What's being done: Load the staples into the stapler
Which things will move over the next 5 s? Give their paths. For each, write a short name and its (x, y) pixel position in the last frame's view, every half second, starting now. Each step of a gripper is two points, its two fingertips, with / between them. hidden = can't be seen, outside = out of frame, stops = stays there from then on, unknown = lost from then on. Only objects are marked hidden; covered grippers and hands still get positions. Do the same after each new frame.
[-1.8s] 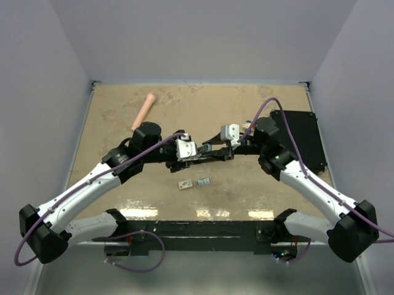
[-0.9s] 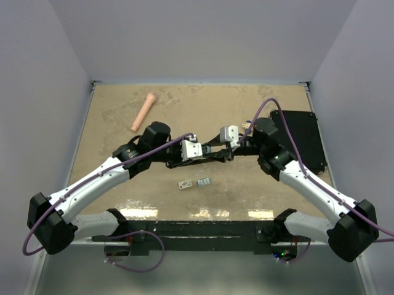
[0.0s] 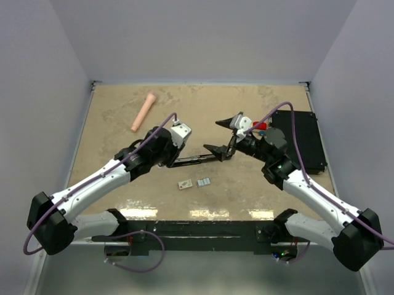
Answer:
small light blue stapler: hidden (152, 168) (156, 168) (158, 168) stops
robot's left gripper: (172, 150)/(178, 155) (151, 167)/(158, 167) (152, 172)/(158, 170) (155, 170)/(161, 167) (155, 170)/(163, 167) (157, 172)/(167, 168) (157, 177)/(170, 170) (154, 167)/(170, 161) (128, 138)/(151, 139) (114, 139)/(138, 139) (115, 139)/(139, 139)
robot's right gripper: (204, 145)/(215, 123) (207, 139)/(222, 124) (208, 138)/(223, 124) (206, 140)/(222, 126) (206, 141)/(221, 127) (206, 141)/(221, 127) (206, 141)/(221, 128) (204, 146)/(219, 135) (196, 176)/(210, 166) (196, 183)/(201, 181) (199, 184)/(202, 183)

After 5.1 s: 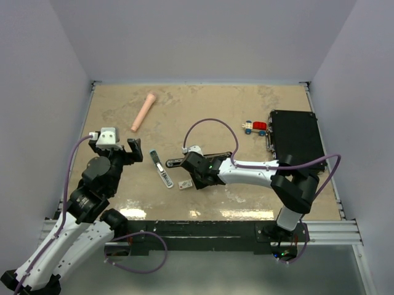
robot's right gripper: (198, 184)/(201, 182) (198, 183)/(201, 182) (199, 182)/(202, 181) (202, 179)/(205, 178) (203, 177)/(206, 175) (201, 178)/(205, 177) (202, 178)/(205, 177) (202, 178)/(205, 177) (202, 179)/(205, 178) (205, 179)/(206, 178) (203, 175)/(204, 174)

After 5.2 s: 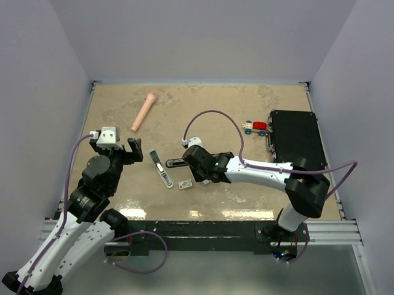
robot's left gripper: (116, 138)/(139, 139) (111, 139)/(134, 138) (100, 141)/(124, 137) stops
robot's right gripper: (196, 174)/(198, 173) (169, 177)/(170, 176) (162, 175)/(164, 174) stops

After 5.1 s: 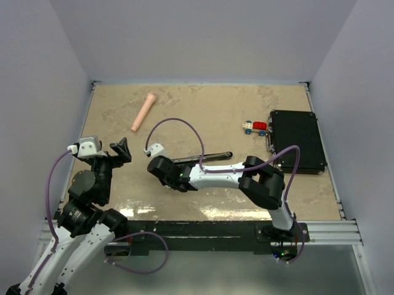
robot's left gripper: (101, 141)/(124, 137) (101, 140)/(125, 137) (101, 140)/(125, 137) (101, 140)/(125, 137) (102, 140)/(125, 137) (102, 140)/(125, 137) (102, 140)/(125, 137) (102, 140)/(125, 137) (103, 140)/(126, 137) (104, 140)/(127, 137) (110, 139)/(133, 137)
robot's right gripper: (163, 173)/(164, 172) (163, 173)/(164, 172) (164, 174)/(165, 173) (162, 176)/(166, 173) (163, 168)/(168, 165) (162, 166)/(166, 163) (162, 170)/(166, 167) (162, 171)/(166, 168) (164, 173)/(168, 170) (168, 173)/(173, 169) (171, 186)/(178, 179)

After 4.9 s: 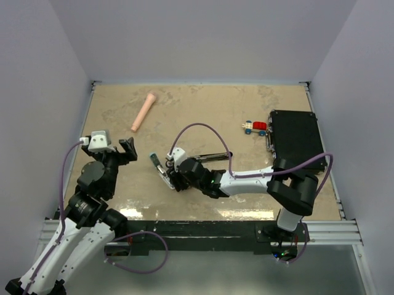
small light blue stapler: (162, 171) (161, 170) (161, 171) (161, 172) (161, 172) (163, 176) (168, 180) (164, 178) (161, 177) stops
robot's left gripper: (109, 139)/(131, 137) (114, 139)/(136, 138) (123, 140)/(145, 141) (136, 146)/(152, 145) (148, 151)/(156, 151) (154, 157)/(158, 158) (160, 170)/(163, 170) (128, 144)/(144, 142) (100, 144)/(125, 139) (103, 143)/(127, 139) (104, 143)/(128, 139)
robot's right gripper: (170, 181)/(177, 174) (168, 187)/(173, 182) (170, 184)/(171, 182) (170, 184)/(171, 182) (169, 185)/(170, 183) (169, 184)/(170, 183) (169, 185)/(170, 183) (168, 188)/(177, 177) (163, 185)/(171, 174) (169, 186)/(173, 181) (166, 184)/(171, 178)

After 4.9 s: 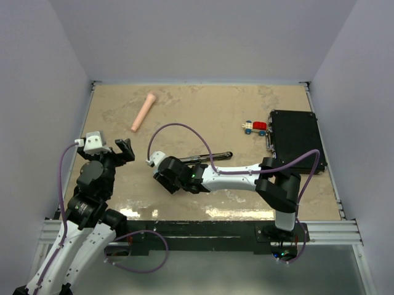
robot's right gripper: (166, 185)/(171, 178) (168, 184)/(171, 179) (167, 185)/(171, 180) (160, 184)/(168, 175) (166, 186)/(172, 179) (161, 187)/(166, 180) (160, 184)/(169, 173) (176, 183)/(186, 174) (166, 163)/(176, 154) (163, 164)/(169, 158) (175, 173)/(180, 167)

